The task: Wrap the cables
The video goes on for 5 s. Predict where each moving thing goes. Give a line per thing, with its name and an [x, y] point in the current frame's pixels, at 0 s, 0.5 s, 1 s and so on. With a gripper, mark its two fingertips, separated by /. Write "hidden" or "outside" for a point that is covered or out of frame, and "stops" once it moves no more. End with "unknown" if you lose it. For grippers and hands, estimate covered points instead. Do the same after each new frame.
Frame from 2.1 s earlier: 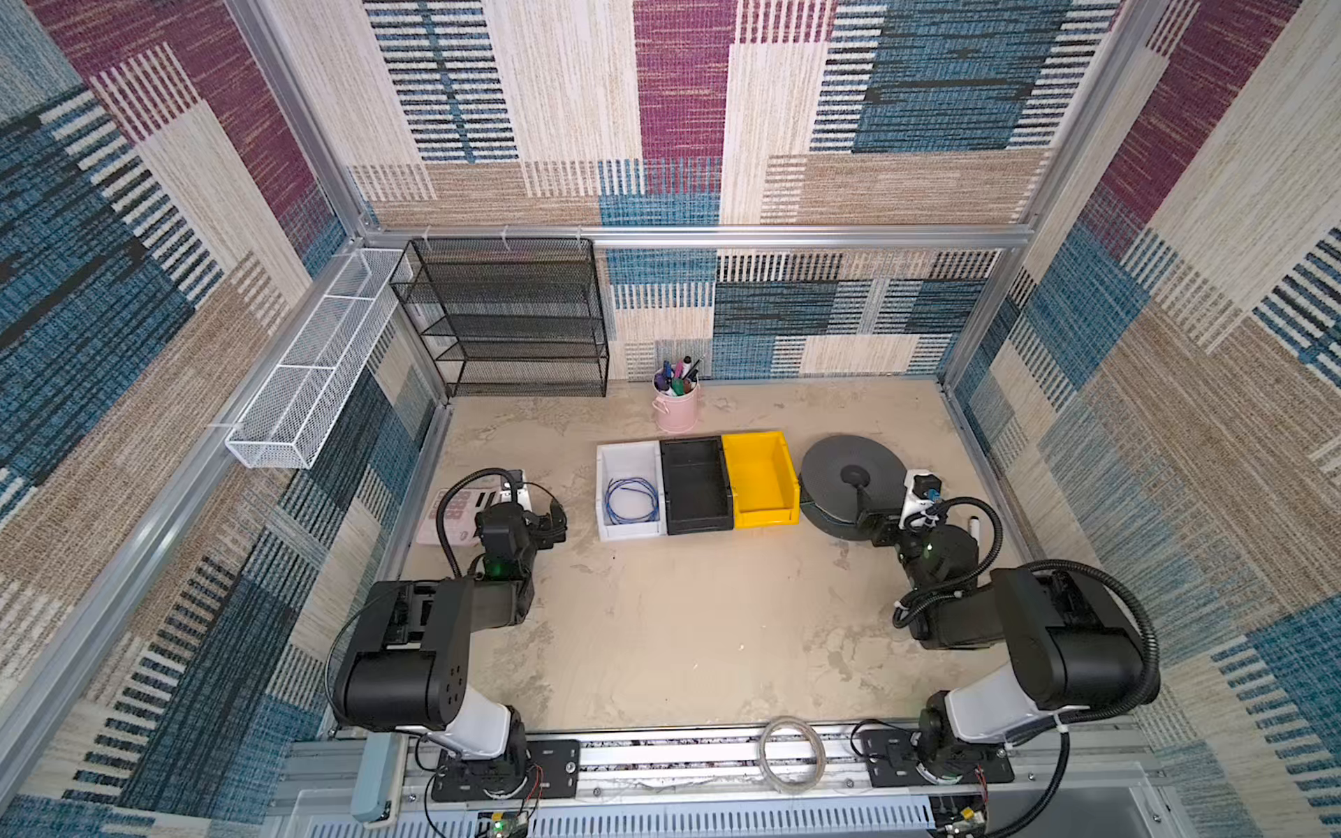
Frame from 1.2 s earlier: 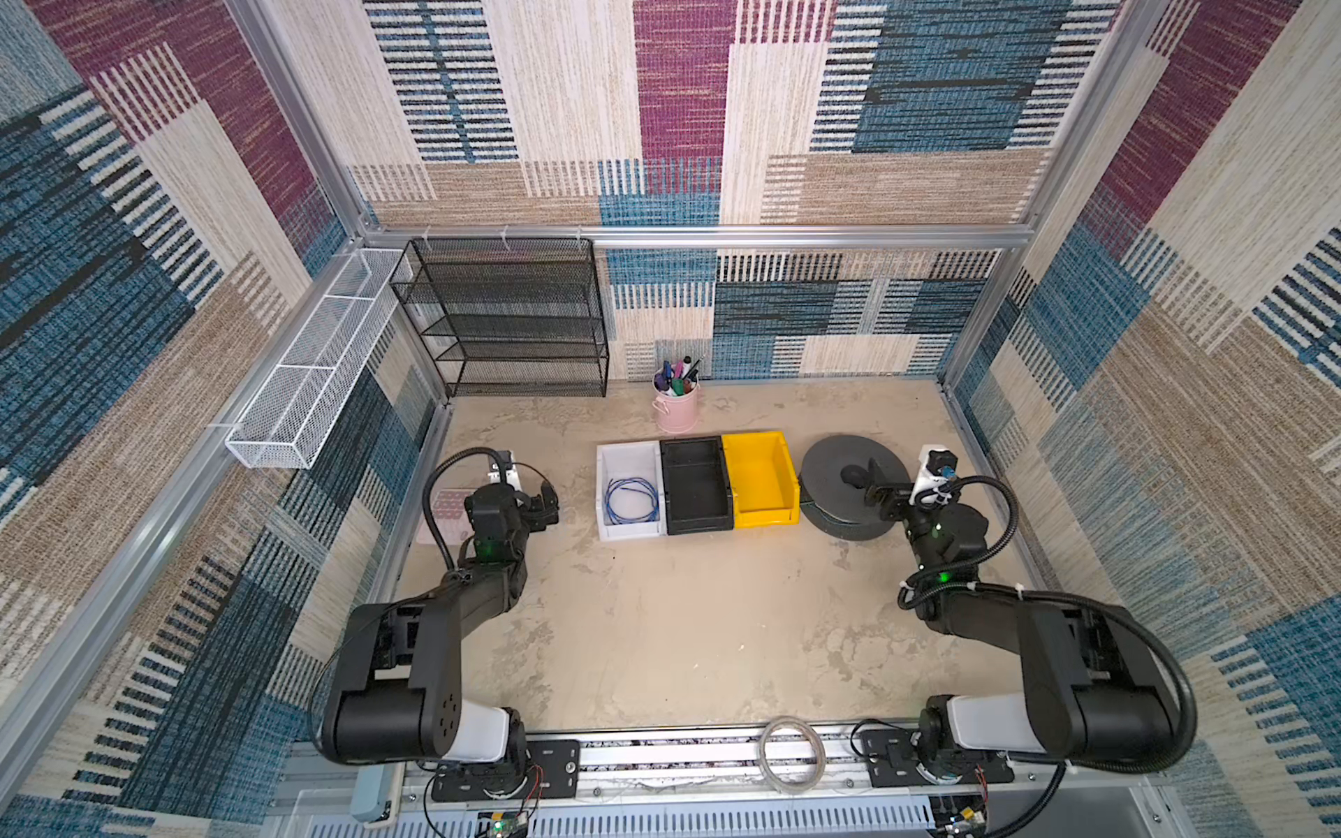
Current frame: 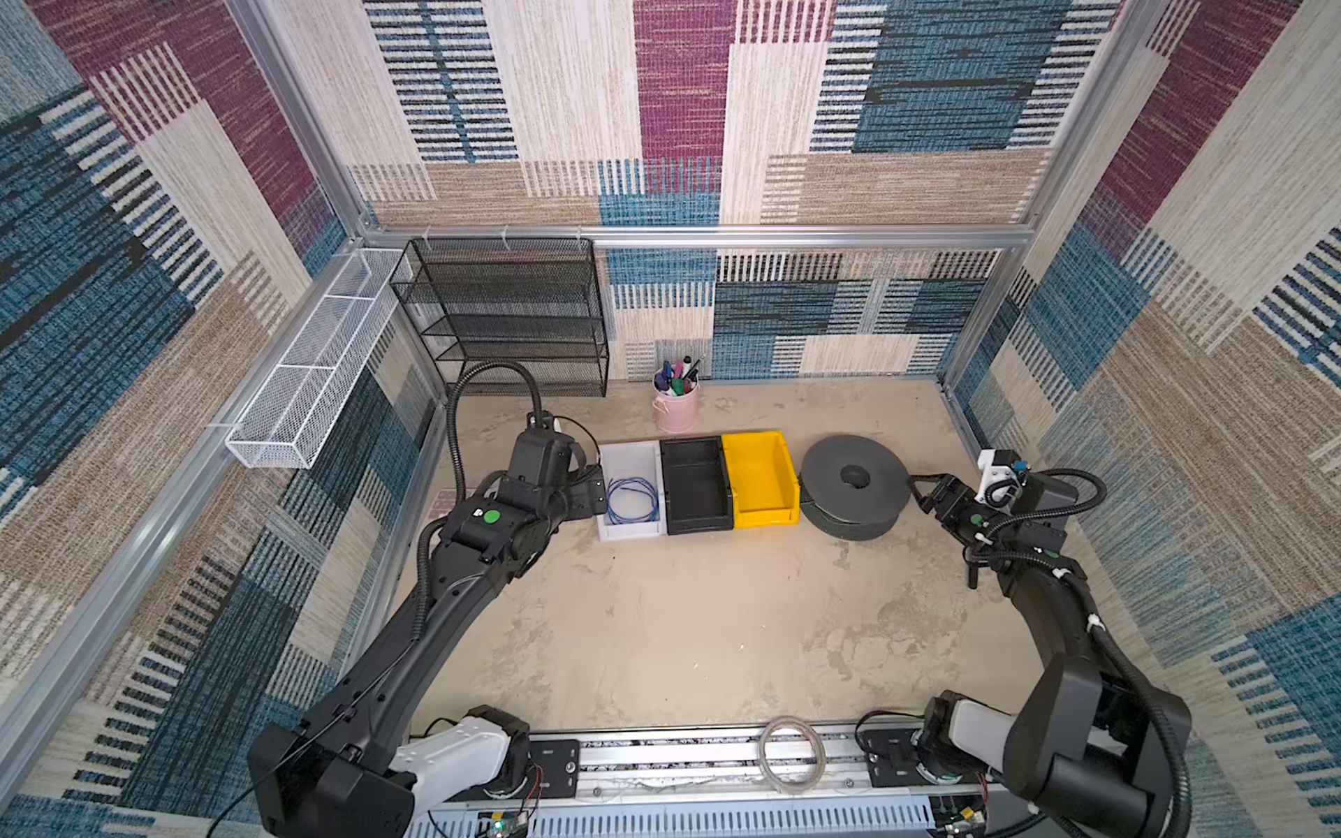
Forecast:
gray spool: [853, 486] [853, 486] [853, 485] [853, 483] [855, 477] [868, 454] [818, 491] [712, 589] [687, 609] stops
robot's left gripper: [541, 487]/[596, 480] [550, 482]/[602, 475] [552, 474]/[604, 466] [551, 471]/[603, 462] [553, 471]/[604, 463] [551, 470]/[602, 462] [555, 480]/[606, 471] [550, 492]/[600, 482] [553, 498]/[601, 489] [569, 503]/[616, 495] [584, 510]/[628, 498]
robot's right gripper: [909, 479]/[933, 501] [906, 486]/[917, 510] [882, 490]/[888, 510] [878, 482]/[880, 489] [879, 480]/[879, 483] [909, 442]/[909, 444] [840, 457]/[840, 458] [729, 579]/[730, 580] [710, 591]/[710, 592] [709, 583]/[718, 586] [734, 538]/[765, 530]

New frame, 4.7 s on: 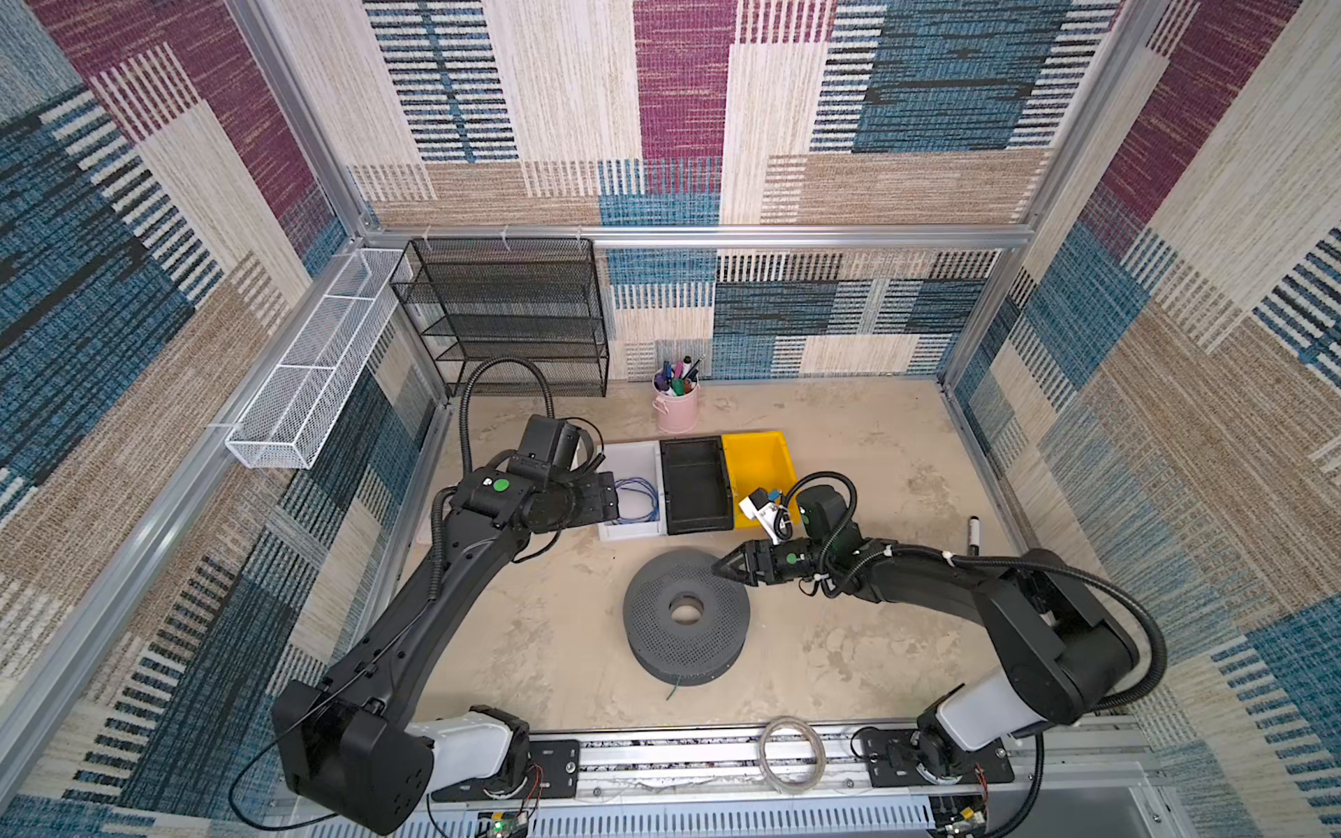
robot's left gripper: [568, 509]/[617, 500] [602, 505]/[641, 491] [625, 507]/[653, 487] [633, 503]/[653, 482] [638, 495]/[642, 489] [637, 490]/[638, 488] [631, 479]/[643, 465] [631, 483]/[645, 465] [632, 488]/[646, 472] [640, 480]/[641, 479] [633, 457]/[634, 456]
robot's right gripper: [713, 570]/[730, 569] [739, 522]/[772, 513] [732, 522]/[766, 512] [729, 524]/[762, 514] [730, 528]/[762, 517] [733, 525]/[764, 514] [736, 524]/[768, 512] [737, 525]/[769, 513] [738, 527]/[771, 515] [745, 537]/[777, 526] [745, 534]/[777, 523]

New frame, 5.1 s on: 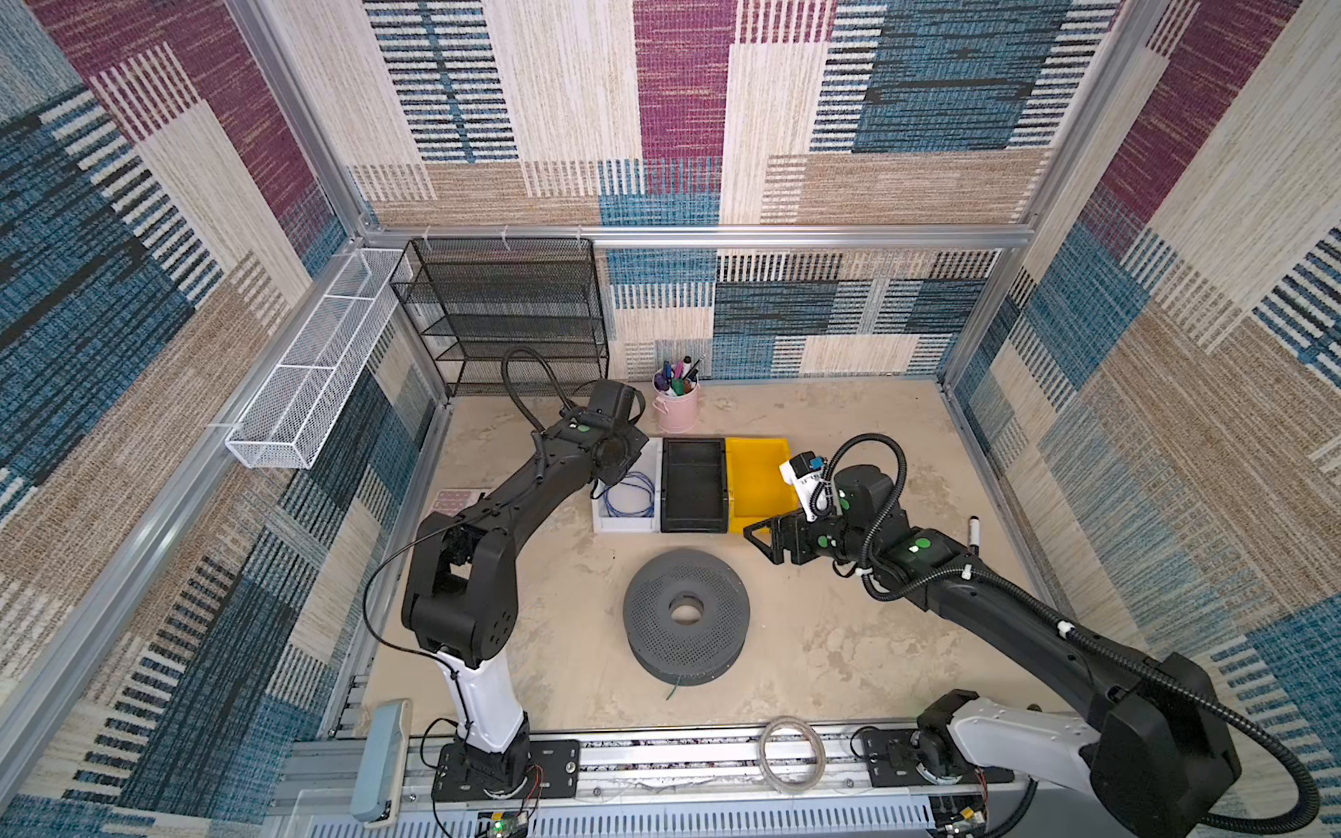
blue cable: [627, 494] [627, 494] [627, 494] [627, 494] [620, 493] [613, 491] [608, 477] [597, 461] [581, 459] [585, 445] [622, 447]
black bin: [694, 484] [694, 484] [694, 484] [694, 484] [684, 495] stops
yellow bin: [761, 484] [761, 484] [761, 484] [761, 484] [751, 509] [741, 528] [738, 530] [738, 530] [741, 513] [743, 504] [744, 503]
robot's left gripper: [629, 453]/[630, 452] [620, 478]/[639, 462] [627, 483]/[646, 468] [630, 483]/[645, 471] [633, 479]/[642, 472] [635, 478]/[637, 477] [630, 455]/[632, 453] [618, 430]/[620, 429] [604, 426]/[606, 425] [606, 421]/[608, 420] [658, 416]/[660, 415]
robot's right gripper: [745, 532]/[777, 521] [744, 531]/[776, 518] [740, 537]/[771, 523] [738, 538]/[769, 524] [740, 536]/[772, 522] [743, 536]/[774, 522] [758, 540]/[799, 532] [752, 541]/[787, 539] [758, 505]/[773, 505] [753, 475]/[794, 473] [760, 424]/[801, 414]

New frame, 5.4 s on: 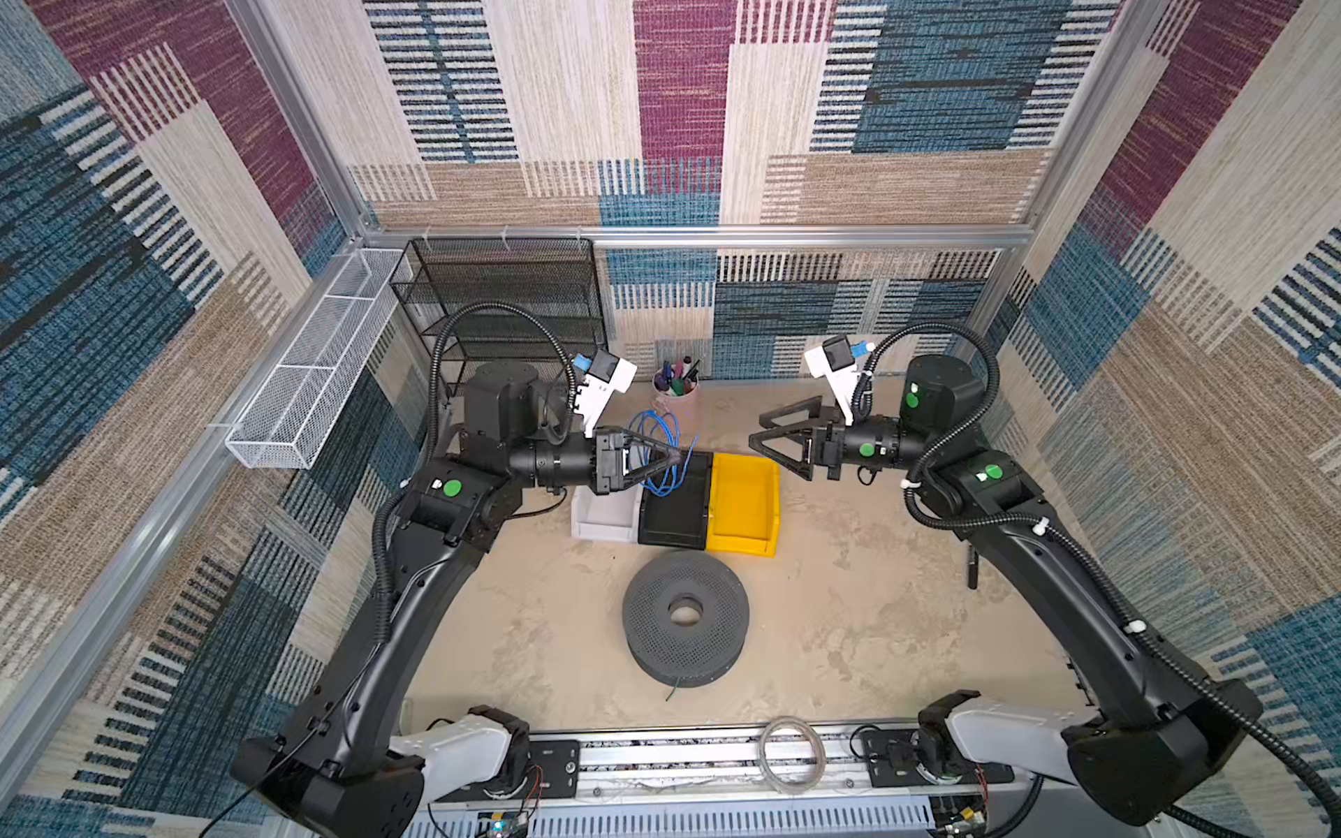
blue cable: [658, 453] [679, 451] [691, 449] [690, 445] [686, 432] [684, 422] [666, 413] [666, 413] [663, 407] [653, 401] [639, 396]
robot's left gripper: [678, 455]/[679, 456] [692, 454]/[692, 455] [706, 454]/[707, 455] [706, 450]/[706, 451] [667, 432]/[667, 433] [622, 427]/[623, 427] [574, 431]/[576, 430] [526, 434]/[527, 433] [538, 435]/[540, 435] [428, 389]/[430, 388] [371, 345]/[374, 344]
robot's right gripper: [751, 439]/[760, 420] [739, 469]/[733, 444] [719, 470]/[711, 442] [703, 458]/[702, 454] [777, 405]/[778, 404] [840, 381]/[841, 380] [879, 366]/[881, 366] [946, 370]/[948, 371] [962, 374]/[964, 375] [996, 421]/[998, 422] [973, 463]/[974, 464]

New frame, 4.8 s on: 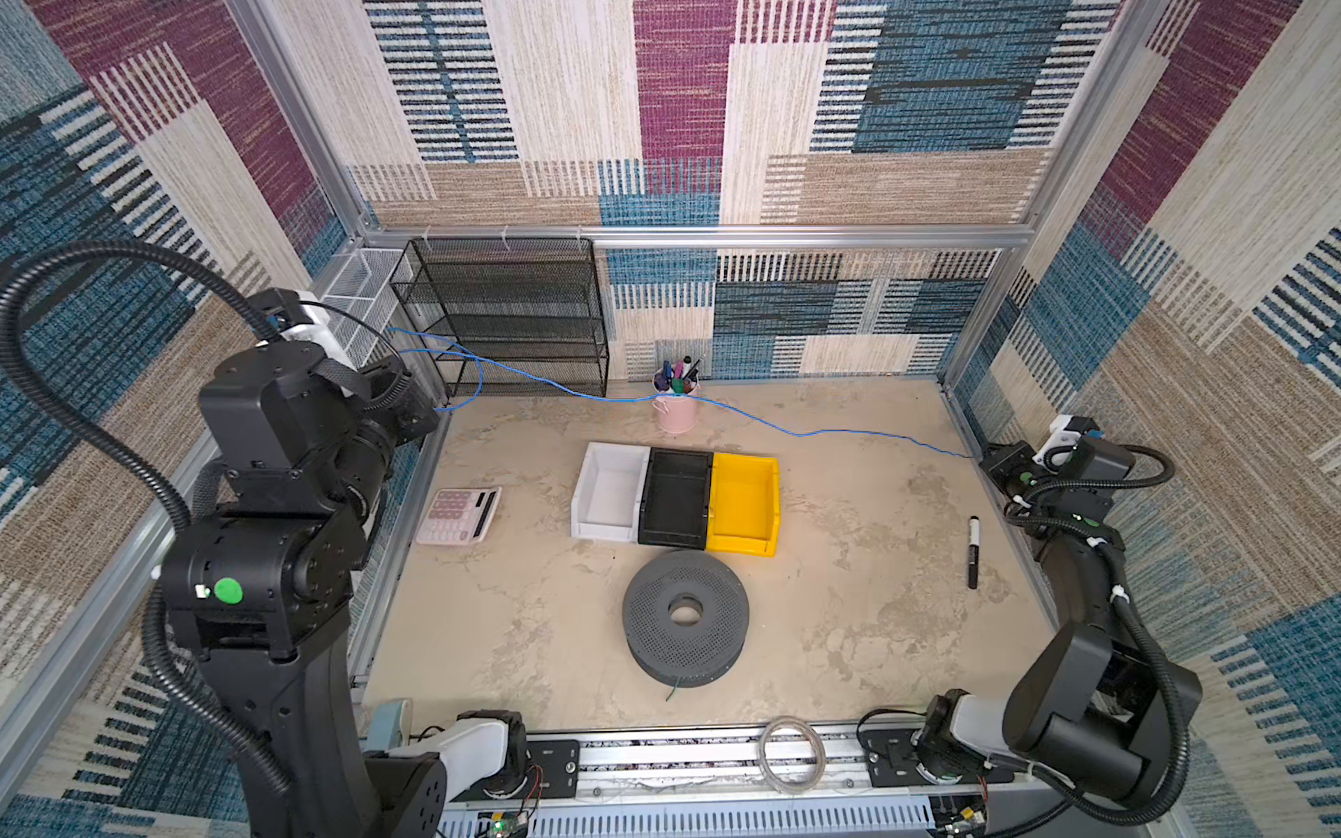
blue cable: [643, 398] [640, 397] [645, 402] [655, 410] [662, 416] [668, 423] [672, 439] [680, 483] [693, 520] [710, 518] [739, 488]
robot's left gripper: [386, 369]/[389, 368] [380, 329]/[382, 328] [401, 332]/[403, 331] [420, 337]/[422, 336] [455, 330]/[457, 330] [468, 336]/[470, 335] [460, 349]/[461, 348] [481, 393]/[483, 392] [510, 408]/[512, 408] [521, 409]/[523, 410] [519, 407]/[547, 411]
robot's right gripper: [988, 446]/[990, 448] [969, 472]/[970, 473] [970, 485]/[971, 486] [975, 500]/[976, 501] [981, 496]/[983, 500] [964, 470]/[978, 495] [905, 375]/[926, 383] [690, 336]/[701, 311] [573, 437]/[589, 395] [575, 463]/[585, 437] [587, 431]/[588, 430]

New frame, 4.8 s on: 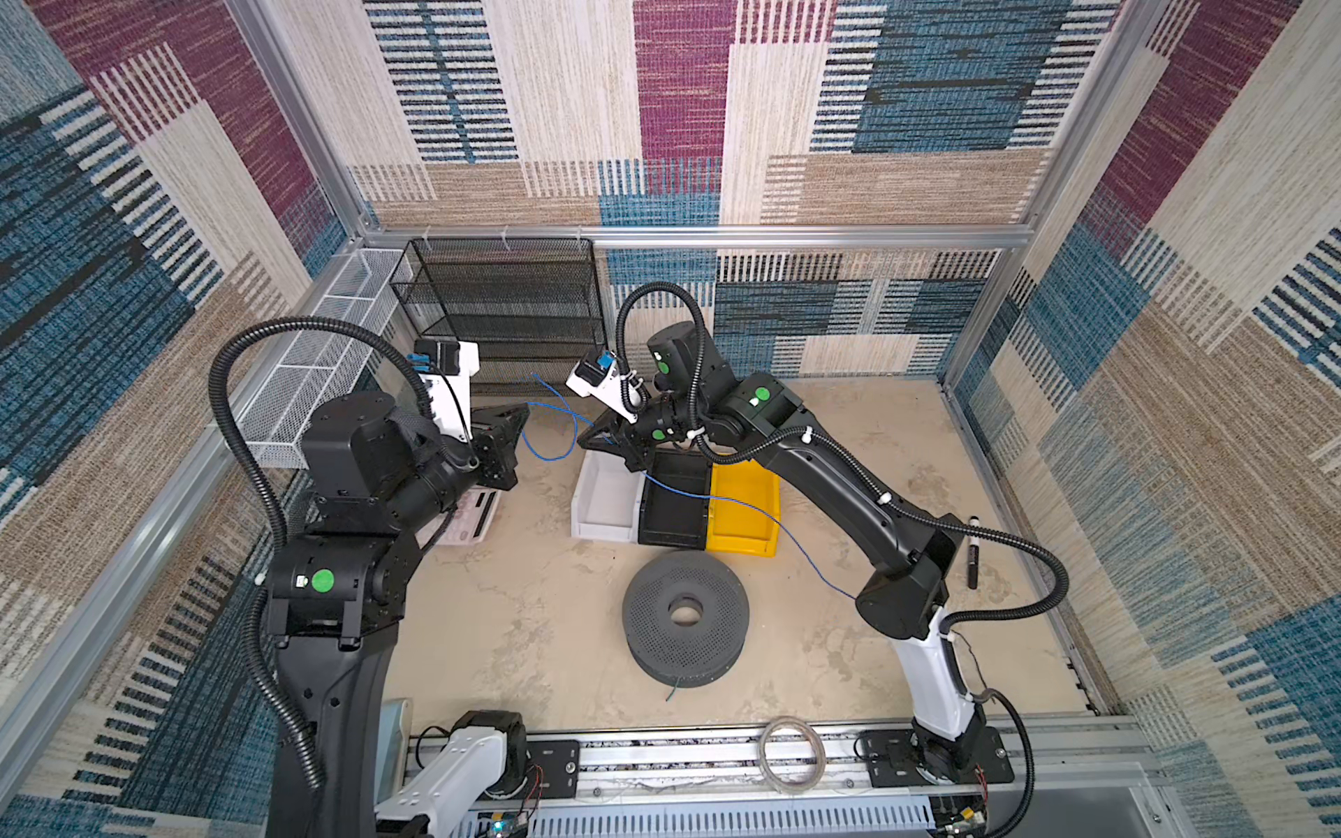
blue cable: [723, 503] [763, 465] [763, 476] [761, 477] [759, 477] [764, 471] [772, 462] [778, 454] [782, 450] stops
robot's left gripper: [527, 409]/[529, 409] [491, 409]/[547, 416] [588, 407]/[627, 429] [578, 369]/[623, 385] [586, 357]/[590, 358] [580, 380]/[584, 382] [552, 425]/[599, 447] [586, 399]/[633, 424] [598, 330]/[651, 362] [645, 311]/[685, 344] [658, 335]/[659, 337]
robot's right gripper: [581, 441]/[582, 440] [625, 389]/[626, 388] [624, 391]/[625, 391] [623, 404]/[624, 403] [630, 397]/[630, 396] [677, 365]/[678, 364] [674, 373]/[675, 373] [654, 362]/[655, 362] [655, 379]/[655, 379] stops

